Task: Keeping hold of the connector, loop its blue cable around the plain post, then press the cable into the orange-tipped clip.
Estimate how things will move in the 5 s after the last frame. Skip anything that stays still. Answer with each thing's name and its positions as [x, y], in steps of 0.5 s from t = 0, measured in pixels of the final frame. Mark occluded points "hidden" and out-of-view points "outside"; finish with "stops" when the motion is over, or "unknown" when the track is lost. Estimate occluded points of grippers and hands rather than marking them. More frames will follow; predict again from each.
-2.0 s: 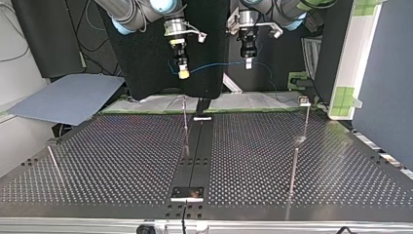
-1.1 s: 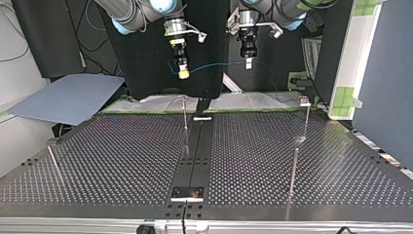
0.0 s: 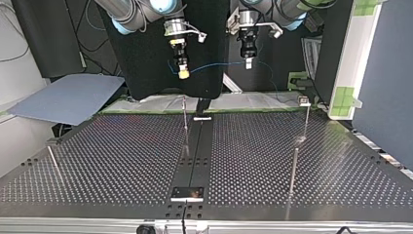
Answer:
robot's right gripper: [185, 74] [185, 74] [185, 74] [185, 74] [185, 74] [185, 74] [185, 74] [185, 74] [185, 74] [192, 68] [192, 68]

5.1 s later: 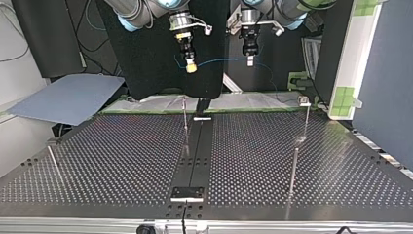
blue cable: [230, 60] [230, 61] [231, 65] [231, 74] [231, 91] [238, 104] [245, 117] [253, 133] [261, 151] [263, 162] [260, 161]
robot's left gripper: [250, 65] [250, 64] [250, 72] [255, 77] [267, 93] [287, 108] [302, 126] [325, 149] [353, 176] [358, 191] [339, 184]
robot's right gripper: [192, 68] [192, 68] [194, 73] [193, 84] [184, 103] [186, 108] [187, 121] [185, 134] [185, 143] [183, 151] [182, 150]

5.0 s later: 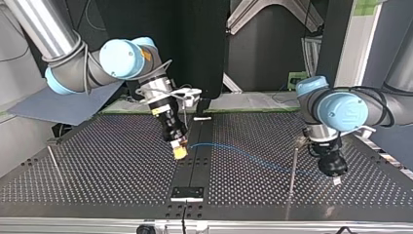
blue cable: [260, 161] [257, 158] [257, 154] [256, 149] [255, 145] [255, 142] [255, 138] [254, 134] [252, 136] [250, 137] [249, 138]
robot's left gripper: [339, 184] [330, 174] [316, 166] [311, 164] [312, 160] [306, 160] stops
robot's right gripper: [182, 150] [184, 147] [193, 133] [195, 121] [196, 113] [197, 108] [198, 99] [198, 91] [191, 86] [182, 77] [174, 74]

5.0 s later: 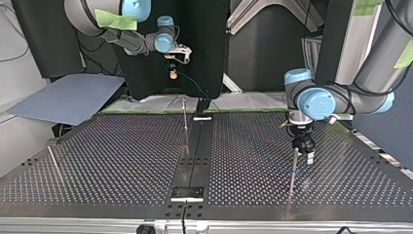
robot's left gripper: [306, 159] [307, 159] [309, 159] [310, 158] [311, 157] [307, 156] [317, 152] [319, 148] [316, 143] [319, 141] [316, 138]
robot's right gripper: [174, 74] [169, 76] [162, 77] stops

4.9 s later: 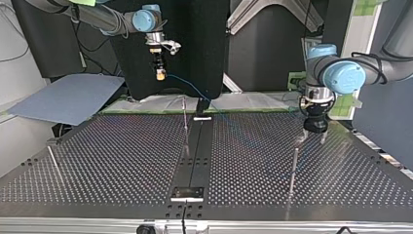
robot's left gripper: [316, 140] [312, 131] [316, 123] [345, 135] [336, 146] [308, 150] [313, 160] [310, 167] [320, 175] [306, 157] [307, 157]

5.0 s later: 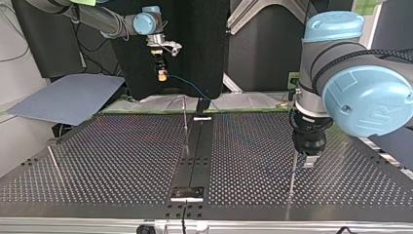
robot's left gripper: [307, 157] [311, 150] [314, 147] [311, 152] [298, 169] [288, 166] [289, 162] [277, 156] [267, 151] [262, 158] [258, 146]

